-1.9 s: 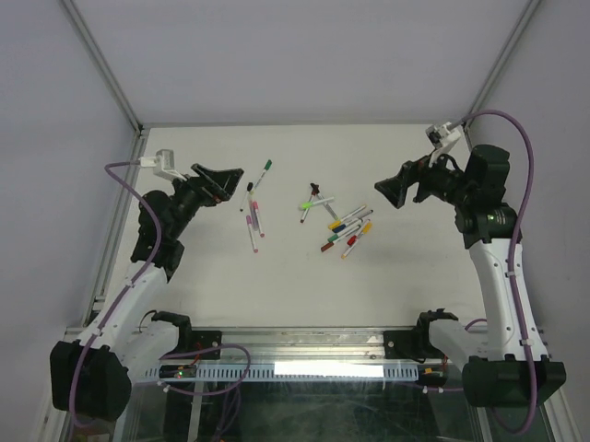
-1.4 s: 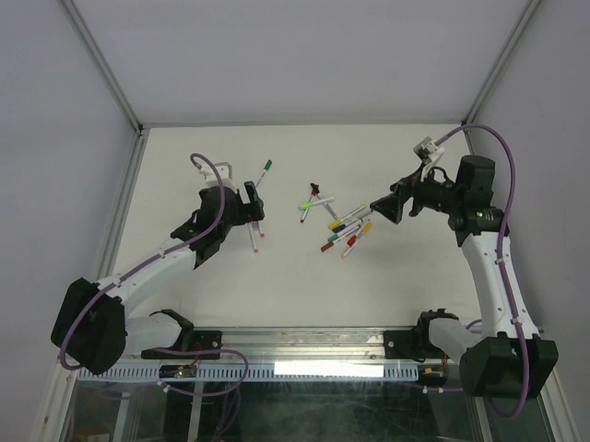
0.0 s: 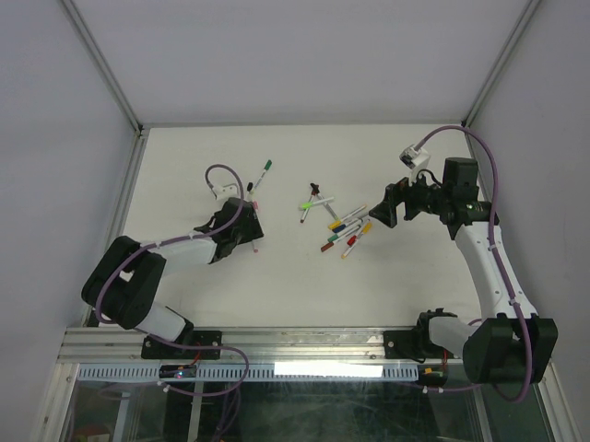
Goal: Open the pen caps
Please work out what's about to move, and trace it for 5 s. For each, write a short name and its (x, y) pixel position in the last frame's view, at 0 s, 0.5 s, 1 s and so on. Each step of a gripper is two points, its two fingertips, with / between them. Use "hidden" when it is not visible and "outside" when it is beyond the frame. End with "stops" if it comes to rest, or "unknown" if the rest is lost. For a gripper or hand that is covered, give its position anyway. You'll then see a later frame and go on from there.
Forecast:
white pen with magenta cap: (252, 234) (252, 234) (249, 237) (248, 237) (238, 242) (236, 243) (236, 244) (237, 243) (238, 242) (259, 227) (297, 214)
robot's left gripper: (243, 233)/(259, 228) (246, 227)/(253, 225) (239, 236)/(250, 234) (239, 237)/(248, 235) (236, 242)/(242, 241) (232, 244)/(240, 243) (231, 244)/(240, 242) (235, 244)/(242, 243) (239, 243)/(240, 243) (255, 221)/(257, 221) (296, 210)/(296, 211)
robot's right gripper: (370, 212)/(390, 196) (370, 212)/(389, 197) (369, 212)/(389, 197) (369, 212)/(389, 197) (368, 213)/(388, 197) (368, 213)/(387, 197) (367, 213)/(386, 197) (367, 214)/(386, 197) (366, 214)/(385, 198) (348, 226)/(358, 212) (332, 233)/(335, 220)

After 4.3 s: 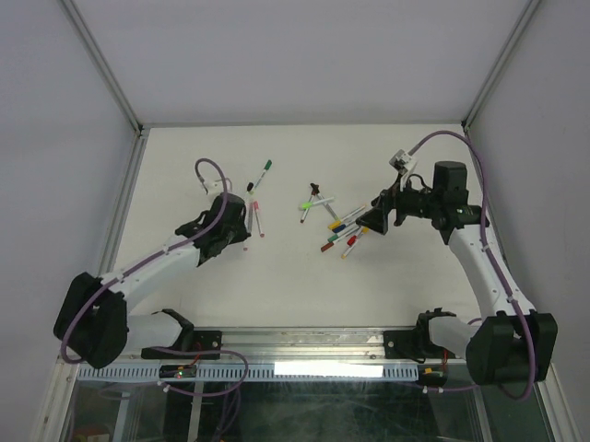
white pen with magenta cap: (245, 231) (283, 219) (314, 213) (325, 215) (333, 219) (328, 254) (324, 274) stops
white pen with yellow cap: (357, 240) (357, 240) (357, 240) (357, 240) (357, 240) (365, 244) (370, 246) stops
robot's left gripper: (243, 230)/(245, 230) (286, 214)/(286, 214) (315, 214)/(316, 214) (322, 214)/(323, 215) (325, 215)/(325, 215) (318, 220)/(320, 220) (279, 202)/(285, 201) (301, 236)/(299, 236) (302, 241)/(300, 241) (274, 215)/(281, 220) (266, 232)/(277, 234)
robot's right gripper: (356, 220)/(370, 204) (336, 231)/(341, 217) (322, 237)/(325, 225) (318, 239)/(319, 227) (317, 240)/(318, 228) (317, 238)/(320, 232) (328, 239)/(330, 229) (337, 267)/(333, 247) (340, 280)/(332, 258) (343, 291)/(330, 274) (331, 274)/(318, 264)

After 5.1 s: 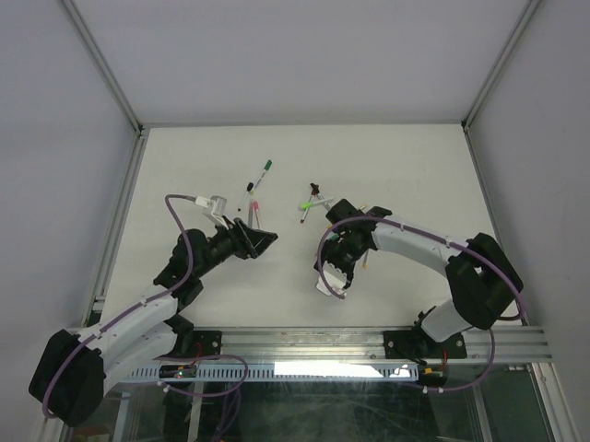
white pen with magenta cap: (324, 274) hidden hidden hidden hidden hidden (310, 276) (310, 274) (309, 271) (305, 268) (299, 260)
robot's left gripper: (265, 232)/(276, 234) (256, 234)/(271, 237) (256, 234)/(271, 238) (256, 235)/(272, 238) (256, 235)/(271, 238) (255, 233)/(270, 236) (253, 233)/(268, 235) (253, 235)/(267, 237) (254, 237)/(266, 239) (254, 234)/(264, 237) (259, 234)/(266, 233)
robot's right gripper: (330, 274)/(317, 265) (329, 279)/(314, 273) (329, 282)/(314, 276) (327, 282)/(312, 277) (316, 280)/(310, 278) (308, 282)/(304, 279) (310, 281)/(304, 276) (308, 279)/(307, 278) (309, 275)/(307, 274) (303, 269)/(302, 268) (300, 257)/(300, 257)

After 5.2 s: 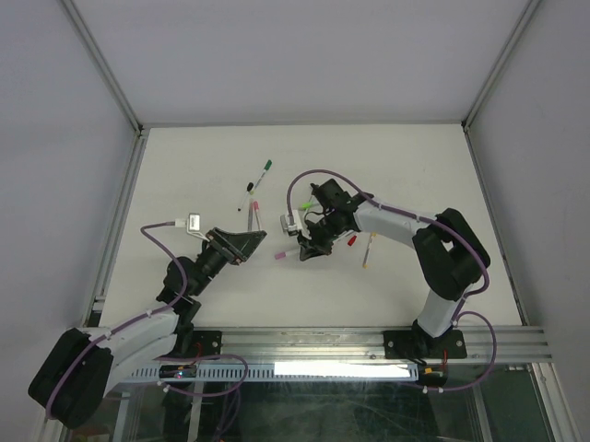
white pen with magenta cap: (296, 251) (290, 235) (288, 233) (287, 232) (287, 233) (287, 233) (289, 225) (284, 223) (233, 278) (195, 318) (195, 317)
robot's left gripper: (257, 233)/(264, 231) (250, 233)/(259, 230) (247, 240)/(260, 234) (245, 241)/(258, 235) (244, 241)/(258, 235) (245, 237)/(257, 232) (249, 234)/(259, 229) (252, 228)/(259, 220) (254, 219)/(260, 211) (237, 226)/(252, 216) (231, 239)/(249, 228)
robot's right gripper: (301, 259)/(301, 259) (304, 268)/(301, 252) (301, 261)/(299, 242) (291, 235)/(288, 221) (293, 237)/(292, 230) (292, 232)/(292, 232) (297, 229)/(297, 229) (291, 217)/(291, 217) (283, 224)/(283, 224) (286, 230)/(286, 224) (286, 230)/(286, 224)

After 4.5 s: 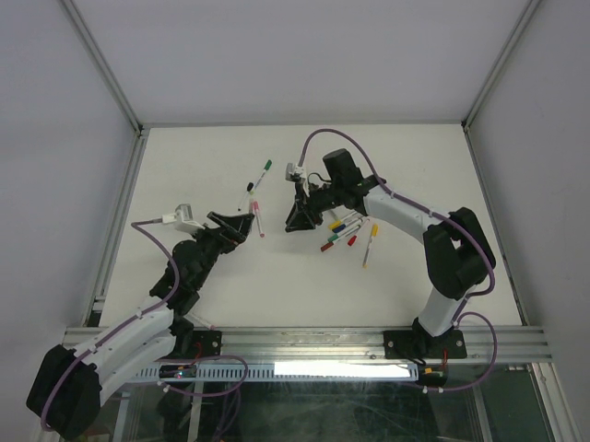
white pen with magenta cap: (195, 318) (195, 317) (194, 317) (194, 317) (194, 317) (194, 317) (194, 316) (206, 303) (255, 274) (294, 258) (295, 259)
robot's left gripper: (237, 224)/(252, 214) (231, 239)/(250, 228) (220, 265)/(242, 241) (170, 243)/(187, 212) (155, 228)/(171, 195) (153, 232)/(170, 198) (149, 236)/(166, 202) (147, 240)/(163, 206) (165, 241)/(181, 209) (194, 234)/(211, 208) (219, 223)/(239, 212)
robot's right gripper: (286, 229)/(286, 224) (286, 230)/(286, 224) (286, 231)/(286, 225) (259, 291)/(258, 280) (216, 316)/(222, 300) (207, 322)/(213, 308) (206, 320)/(209, 314) (220, 304)/(221, 302) (267, 279)/(268, 277) (304, 265)/(305, 263) (304, 270)/(307, 264)

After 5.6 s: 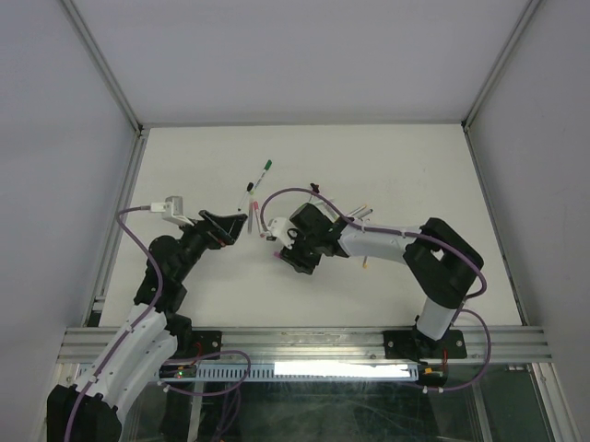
robot's left gripper: (226, 218)/(244, 214) (225, 220)/(242, 217) (234, 232)/(248, 226) (244, 240)/(254, 230) (248, 239)/(256, 228) (251, 242)/(259, 230) (254, 244)/(263, 231) (262, 245)/(271, 230) (260, 240)/(268, 224) (241, 239)/(250, 222) (243, 245)/(255, 227)
robot's right gripper: (297, 270)/(301, 258) (296, 264)/(298, 258) (297, 259)/(297, 259) (302, 257)/(302, 257) (302, 256)/(302, 256) (302, 256)/(302, 256) (302, 256)/(302, 256) (301, 258)/(301, 258) (300, 261)/(302, 257) (296, 263)/(298, 258) (297, 257)/(297, 257)

